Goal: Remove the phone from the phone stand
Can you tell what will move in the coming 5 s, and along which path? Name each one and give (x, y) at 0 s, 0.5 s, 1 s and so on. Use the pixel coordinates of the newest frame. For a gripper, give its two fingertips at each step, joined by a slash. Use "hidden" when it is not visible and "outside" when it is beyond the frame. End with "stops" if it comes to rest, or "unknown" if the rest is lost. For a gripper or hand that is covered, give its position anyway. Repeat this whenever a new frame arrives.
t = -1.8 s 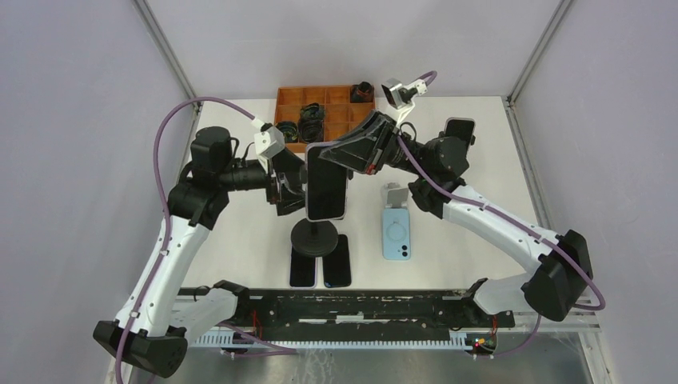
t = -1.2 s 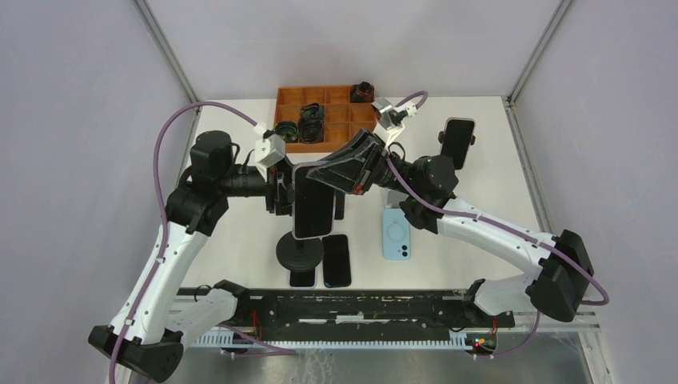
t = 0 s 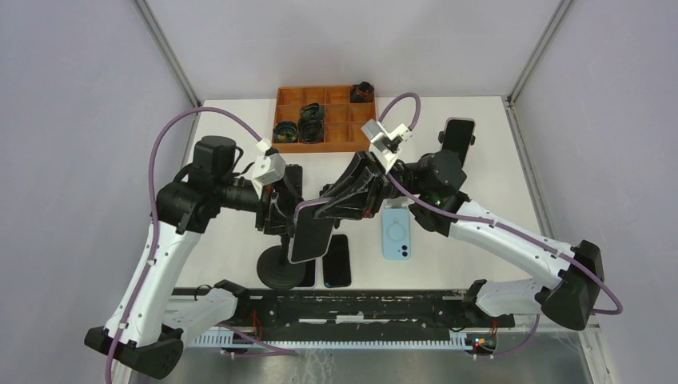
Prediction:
black phone with lilac edge: (311, 231) (308, 234) (309, 236) (323, 200) (349, 159) (375, 219) (374, 249) (366, 254) stops
black round-base phone stand: (290, 252) (294, 256) (293, 258) (287, 269) (289, 263) (291, 253) stops
robot's left gripper: (312, 211)/(311, 227) (310, 216)/(308, 233) (308, 221)/(306, 239) (305, 226)/(303, 245) (297, 235)/(295, 253) (297, 219)/(295, 239) stops
robot's right gripper: (314, 214)/(312, 209) (307, 210)/(305, 207) (306, 209)/(306, 206) (317, 191)/(316, 188) (367, 136)/(367, 133) (373, 199)/(375, 198) (368, 228)/(370, 227) (363, 233)/(364, 233) (365, 231)/(376, 228) (359, 225)/(380, 216) (348, 197)/(357, 166)

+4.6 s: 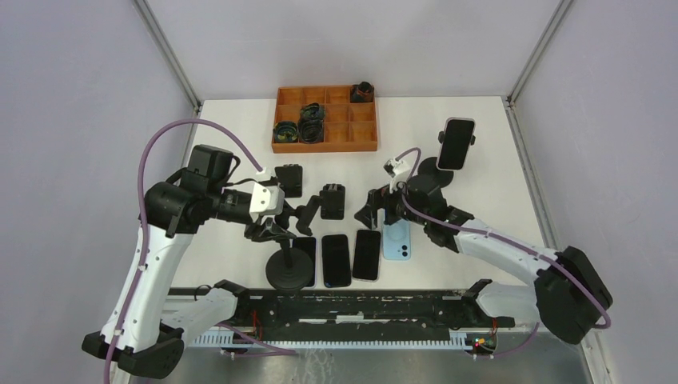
black round-base phone stand: (293, 248) (292, 253) (292, 259) (291, 261) (290, 262) (296, 250) (313, 226) (328, 195) (339, 174) (350, 152) (347, 147)
robot's left gripper: (299, 216)/(297, 235) (301, 217)/(298, 236) (300, 225)/(297, 244) (300, 230)/(296, 248) (300, 230)/(296, 248) (302, 212)/(298, 245) (299, 196)/(299, 235) (293, 181)/(299, 220) (293, 174)/(303, 209) (293, 177)/(304, 211) (292, 181)/(304, 214)
robot's right gripper: (355, 215)/(376, 204) (344, 204)/(348, 169) (315, 239)/(310, 202) (304, 245)/(302, 229) (298, 244)/(297, 221) (295, 229)/(295, 217) (310, 207)/(313, 196) (350, 122)/(358, 114) (351, 115)/(358, 109) (347, 117)/(355, 111) (343, 120)/(350, 114)

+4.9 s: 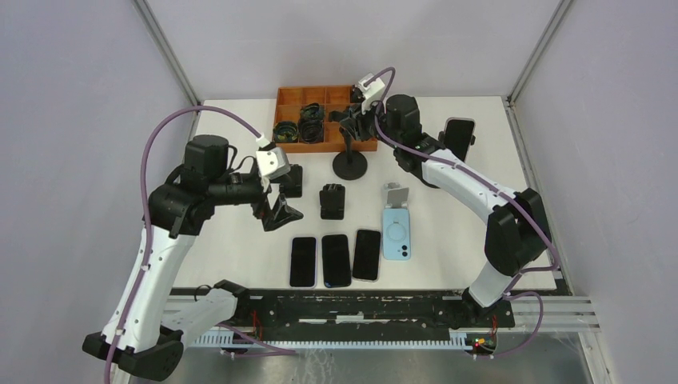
phone in light blue case: (396, 233) (396, 233) (396, 233) (396, 233) (396, 233) (397, 234) (400, 236) (400, 236) (399, 236) (403, 239) (378, 238)
robot's left gripper: (292, 181)/(304, 214) (289, 180)/(302, 212) (284, 175)/(298, 206) (284, 180)/(298, 211) (284, 182)/(298, 213) (284, 182)/(298, 213) (284, 182)/(297, 214) (284, 183)/(297, 215) (283, 182)/(296, 216) (288, 182)/(297, 218) (296, 190)/(295, 228)
robot's right gripper: (343, 120)/(350, 114) (345, 118)/(372, 102) (386, 161)/(416, 154) (388, 239)/(416, 231) (384, 238)/(412, 233) (381, 234)/(410, 230) (390, 238)/(417, 235) (387, 242)/(416, 236) (385, 240)/(414, 233) (390, 242)/(413, 235) (368, 242)/(389, 231)

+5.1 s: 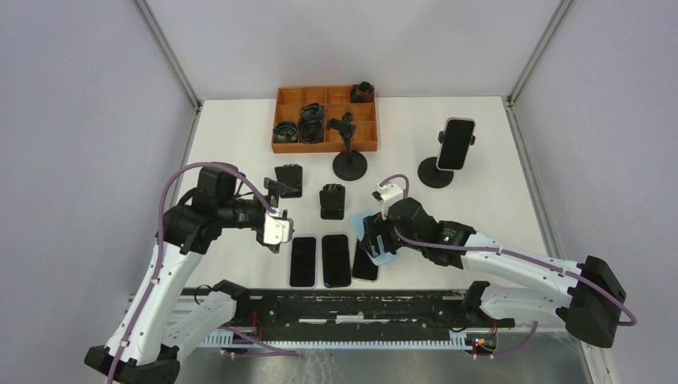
phone in light blue case: (374, 238) (336, 229) (318, 225) (323, 211) (331, 183) (335, 182) (334, 190) (368, 216) (394, 263) (399, 263) (399, 262)
robot's left gripper: (298, 191)/(295, 228) (310, 204)/(298, 233) (302, 212)/(300, 218) (306, 206)/(306, 210) (324, 195)/(325, 198) (330, 197)/(331, 200) (329, 190)/(332, 210) (305, 173)/(320, 201) (289, 176)/(306, 205) stops
robot's right gripper: (362, 243)/(383, 232) (312, 233)/(329, 221) (301, 231)/(316, 220) (313, 198)/(330, 185) (351, 184)/(362, 168) (334, 201)/(335, 189) (332, 190)/(332, 189) (375, 235)/(376, 235) (395, 266)/(396, 266) (399, 262)/(400, 262) (397, 248)/(412, 250)

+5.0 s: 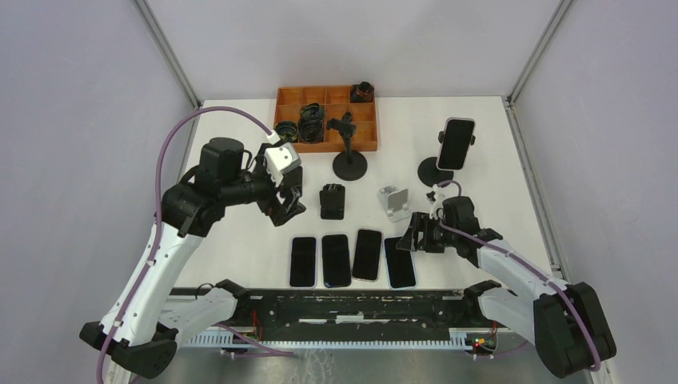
small silver phone stand: (394, 203) (391, 200) (388, 196) stops
black phone with pale edge: (456, 143) (456, 143) (456, 143) (456, 143) (456, 143) (456, 143) (454, 142) (452, 141) (449, 145) (445, 145) (437, 142)
robot's right gripper: (398, 245)/(415, 246) (408, 225)/(415, 225) (398, 221)/(402, 221) (383, 210)/(389, 210) (398, 138)/(424, 136) (470, 119)/(502, 127) (455, 132)/(478, 139) (443, 137)/(459, 143) (446, 133)/(466, 140) (448, 131)/(457, 133) (444, 130)/(454, 131)

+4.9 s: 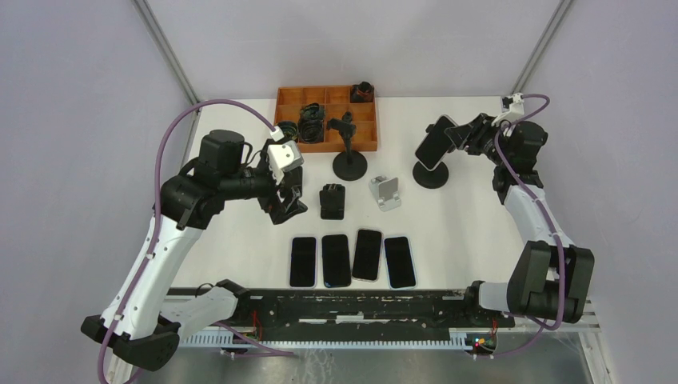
black phone with pale edge: (436, 142) (439, 139) (436, 119) (393, 137) (322, 208) (312, 228) (309, 243) (307, 250) stops
black round-base phone stand: (433, 160) (436, 162) (426, 141) (377, 162) (306, 236) (302, 245) (296, 255) (293, 261) stops
robot's left gripper: (292, 176)/(307, 207) (293, 177)/(308, 208) (295, 179)/(308, 212) (304, 174)/(315, 210) (316, 185)/(321, 222) (317, 219)/(315, 232) (315, 231)/(314, 236) (311, 243)/(310, 247) stops
robot's right gripper: (446, 130)/(455, 131) (443, 131)/(445, 131) (454, 96)/(457, 97) (396, 115)/(396, 115) (324, 182)/(323, 181) (303, 197)/(302, 196) (304, 211)/(303, 204) (310, 227)/(308, 220) (304, 232)/(303, 229) (306, 224)/(305, 220) (308, 225)/(307, 222)

